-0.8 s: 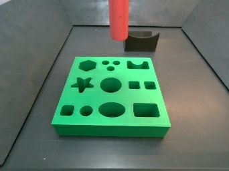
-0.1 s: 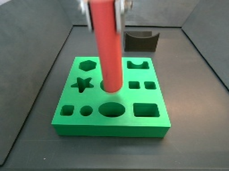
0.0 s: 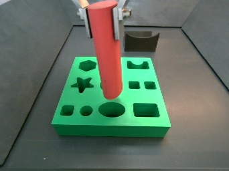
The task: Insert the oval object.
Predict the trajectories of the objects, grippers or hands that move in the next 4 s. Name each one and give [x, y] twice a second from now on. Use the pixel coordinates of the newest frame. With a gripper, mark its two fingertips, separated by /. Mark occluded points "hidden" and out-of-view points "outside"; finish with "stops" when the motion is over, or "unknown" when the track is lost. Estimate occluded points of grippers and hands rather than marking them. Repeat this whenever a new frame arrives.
red oval peg: [108, 52] [97, 54] [92, 57] [106, 61] [106, 67] [106, 74] [108, 80] [112, 87] [114, 92]
gripper: [117, 33]/[95, 32] [102, 43]/[85, 37] [93, 46]/[83, 37] [106, 54]/[99, 42] [95, 59]/[97, 45] [91, 66]/[96, 51] [105, 75]/[108, 61] [115, 86]/[117, 71] [121, 98]/[122, 84]

